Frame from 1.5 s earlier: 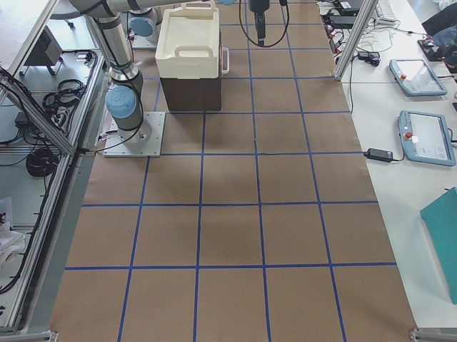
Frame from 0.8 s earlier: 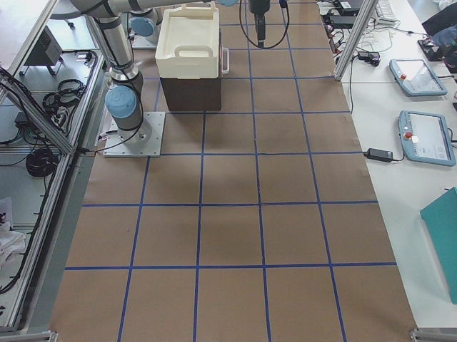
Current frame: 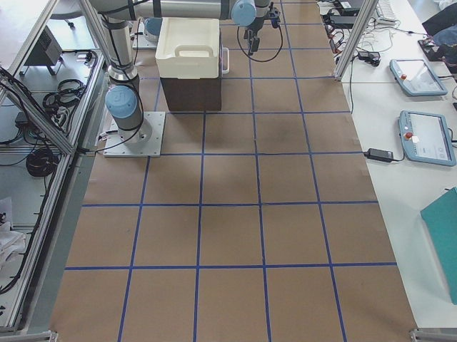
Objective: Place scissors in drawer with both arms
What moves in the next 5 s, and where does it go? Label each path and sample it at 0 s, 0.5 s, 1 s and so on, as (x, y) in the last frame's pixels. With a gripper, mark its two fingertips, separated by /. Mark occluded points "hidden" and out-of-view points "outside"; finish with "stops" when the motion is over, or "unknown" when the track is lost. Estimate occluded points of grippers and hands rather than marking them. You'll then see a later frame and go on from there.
robot's left gripper: outside outside outside outside (262, 6)/(249, 6) (261, 9)/(249, 8) (259, 11)/(249, 10) (259, 11)/(249, 11) stops
robot's right gripper: (246, 40)/(250, 55) (238, 45)/(250, 56) (234, 52)/(252, 59) (234, 58)/(251, 62) (232, 59)/(249, 62) (231, 60)/(248, 63) (227, 60)/(244, 64) (224, 63)/(240, 67) (225, 65)/(238, 68) (228, 65)/(238, 68) (233, 65)/(243, 67)

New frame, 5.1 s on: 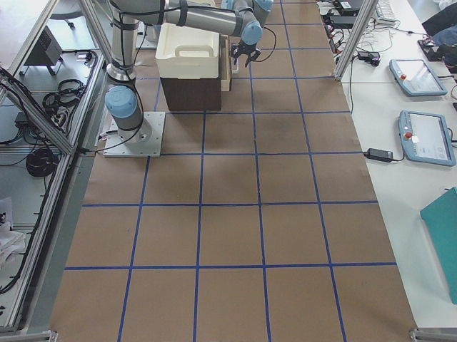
wooden drawer with white handle: (214, 64) (219, 64) (225, 64) (231, 64) (235, 65) (239, 65) stops
robot's left gripper: (256, 12)/(251, 12) (256, 11)/(252, 11) (257, 8)/(253, 8) (259, 4)/(254, 4) (258, 0)/(254, 0) outside outside outside outside outside (254, 12)/(248, 12)
robot's right gripper: (235, 65)/(245, 67) (242, 64)/(252, 66) (247, 64)/(257, 66) (252, 63)/(262, 65) (256, 63)/(266, 65) (260, 64)/(271, 66) (262, 64)/(274, 66) (264, 54)/(282, 57) (259, 45)/(279, 51) (244, 42)/(260, 54) (238, 38)/(241, 53)

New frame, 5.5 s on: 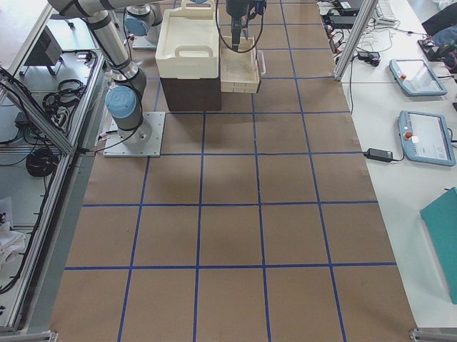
orange-handled scissors: (244, 29) (239, 40) (236, 49) (235, 54) (234, 58) stops
robot's left gripper: (246, 28)/(240, 28) (240, 40)/(234, 40) (238, 48)/(232, 48) (239, 55)/(233, 55) (239, 58)/(233, 58) (238, 60)/(231, 60) (243, 55)/(233, 56) (248, 36)/(238, 37) (250, 3)/(243, 6) outside outside

